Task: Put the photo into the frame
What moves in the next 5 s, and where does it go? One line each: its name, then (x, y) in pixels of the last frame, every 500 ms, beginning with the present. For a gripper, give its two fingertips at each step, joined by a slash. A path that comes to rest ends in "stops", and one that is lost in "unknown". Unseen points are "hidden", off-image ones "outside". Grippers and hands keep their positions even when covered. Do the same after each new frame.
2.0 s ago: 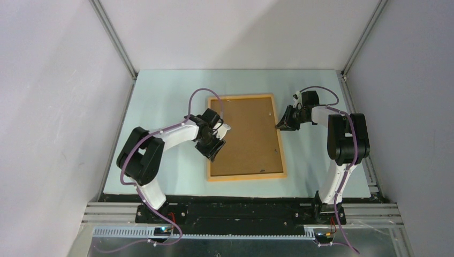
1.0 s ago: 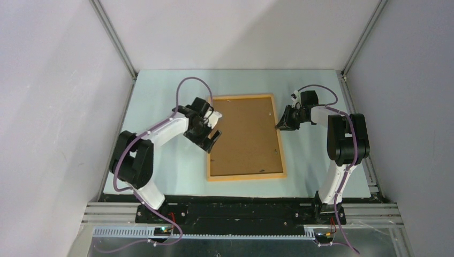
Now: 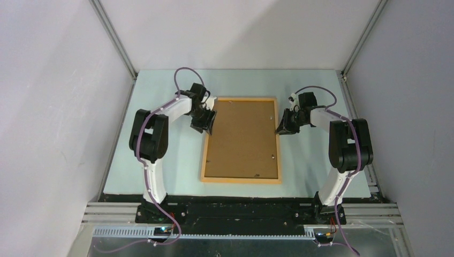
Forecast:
robot's left gripper: (203, 132)/(211, 134) (206, 134)/(212, 135) (207, 135)/(211, 135) (208, 135)/(211, 135) (208, 135)/(211, 136) stops
robot's right gripper: (276, 132)/(278, 133) (277, 132)/(279, 133) (276, 130)/(280, 132) (274, 122)/(282, 125) (270, 119)/(279, 120) (271, 120)/(279, 121) (272, 121)/(278, 121) (274, 120)/(278, 120) (275, 120)/(278, 120) (274, 120)/(283, 120) (279, 139)/(288, 137)

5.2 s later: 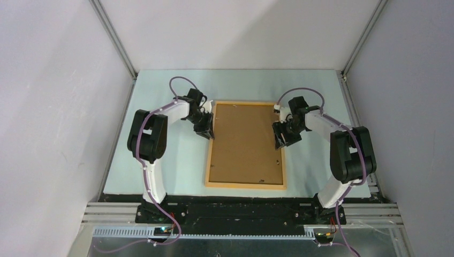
robot's right gripper: (276, 148)/(286, 145) (281, 148)/(284, 147) (280, 141)/(283, 140) (279, 135)/(283, 134) (279, 131)/(291, 128) (277, 150)/(289, 146) (276, 156)/(287, 151) (276, 155)/(285, 150) (277, 155)/(284, 151) stops

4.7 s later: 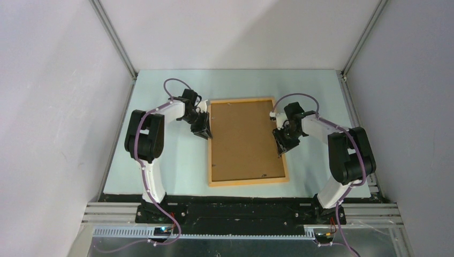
wooden picture frame: (245, 141) (245, 141) (245, 141) (245, 141) (245, 141) (247, 138) (253, 137) (255, 142) stops
robot's left gripper: (209, 138)/(212, 138) (209, 138)/(212, 138) (209, 138)/(212, 138) (209, 138)/(212, 138) (210, 138)/(212, 138) (207, 139)/(218, 137) (196, 128)/(211, 127) (194, 117)/(210, 117) (201, 118)/(216, 120) (211, 120)/(220, 121) (219, 120)/(219, 120)
robot's right gripper: (279, 154)/(284, 151) (280, 154)/(285, 151) (281, 151)/(290, 148) (276, 138)/(285, 136) (276, 137)/(281, 135) (278, 130)/(280, 129) (282, 123)/(284, 121) (280, 121)/(281, 119) (272, 121)/(272, 119) (269, 119)/(276, 110) (293, 131)/(306, 125)

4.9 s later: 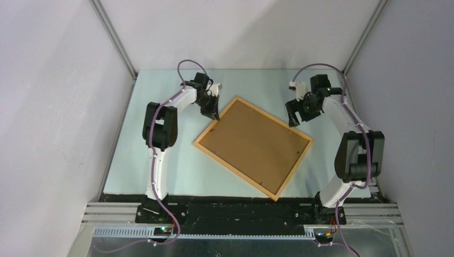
robot's left gripper: (219, 120)/(219, 120) (217, 125)/(217, 125) (209, 131)/(209, 131) (209, 133)/(209, 133) (208, 144)/(213, 142) (205, 145)/(213, 142) stops
robot's right gripper: (290, 126)/(303, 119) (303, 148)/(317, 145) (298, 148)/(310, 148) (298, 141)/(301, 141) (300, 137)/(303, 137) (297, 126)/(306, 125) (292, 124)/(301, 123) (293, 123)/(299, 123) stops

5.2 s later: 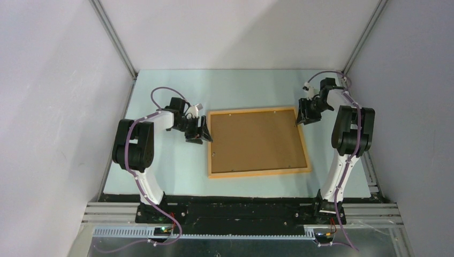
robot's left gripper: (202, 143)/(212, 141) (201, 142)/(211, 140) (198, 139)/(209, 138) (200, 145)/(211, 147) (202, 150)/(213, 156) (204, 152)/(214, 158) (206, 153)/(212, 156) (206, 152)/(213, 156) stops
robot's right gripper: (297, 123)/(304, 123) (297, 135)/(304, 135) (299, 138)/(302, 138) stops

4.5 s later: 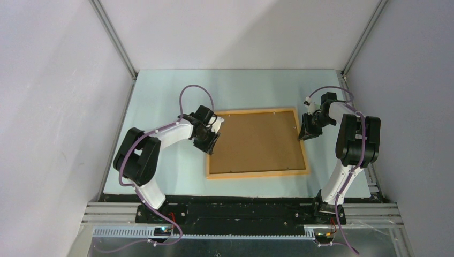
wooden picture frame: (255, 142) (255, 142) (255, 142) (255, 142) (255, 142) (254, 141) (254, 140) (256, 134) (258, 131) stops
robot's left gripper: (206, 151)/(211, 154) (204, 149)/(214, 155) (200, 144)/(213, 152) (192, 135)/(208, 144) (180, 126)/(198, 135) (173, 121)/(192, 129) (185, 118)/(203, 128) (198, 121)/(213, 133) (204, 125)/(218, 137) (204, 123)/(219, 136) (201, 120)/(217, 133)
robot's right gripper: (299, 139)/(301, 139) (299, 139)/(301, 139) (298, 139)/(301, 139) (298, 139)/(301, 139) (299, 139)/(301, 139) (298, 137)/(301, 138) (298, 137)/(300, 138) (302, 136)/(304, 137) (303, 132)/(305, 133) (304, 127)/(308, 128) (309, 118)/(326, 120)

